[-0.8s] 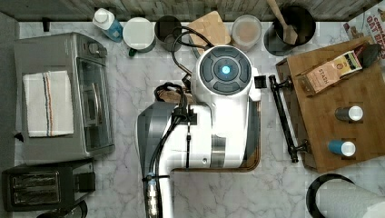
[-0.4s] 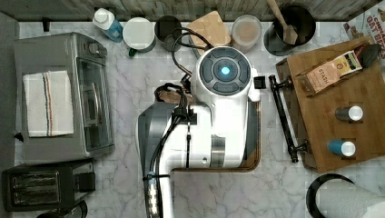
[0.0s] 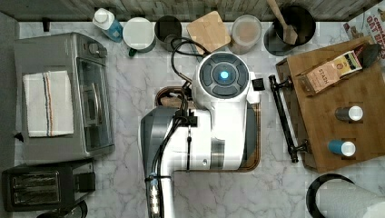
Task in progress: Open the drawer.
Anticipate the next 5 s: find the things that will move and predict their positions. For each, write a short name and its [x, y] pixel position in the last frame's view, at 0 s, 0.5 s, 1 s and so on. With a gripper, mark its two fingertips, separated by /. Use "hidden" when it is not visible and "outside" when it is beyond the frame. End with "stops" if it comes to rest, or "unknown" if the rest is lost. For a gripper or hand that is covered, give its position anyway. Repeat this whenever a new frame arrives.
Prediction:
gripper: [223, 114]/[197, 95] [228, 108]/[198, 102] [246, 112]/[216, 115] [282, 109]/[252, 114] [306, 102]/[276, 106] [297, 105]/[269, 112] [288, 113]/[263, 118] [291, 114]/[266, 120] [292, 114]/[268, 119] [289, 125]/[265, 129] [285, 121]/[261, 123]

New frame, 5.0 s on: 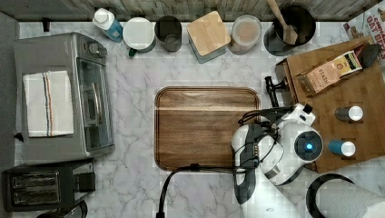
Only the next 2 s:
wooden drawer with black handle: [328, 108] [315, 112] [298, 116] [277, 121] [274, 122]
gripper: [285, 121]/[261, 123] [277, 122]/[253, 126] [250, 129]/[227, 135] [231, 133]/[209, 139] [230, 134]/[206, 133]

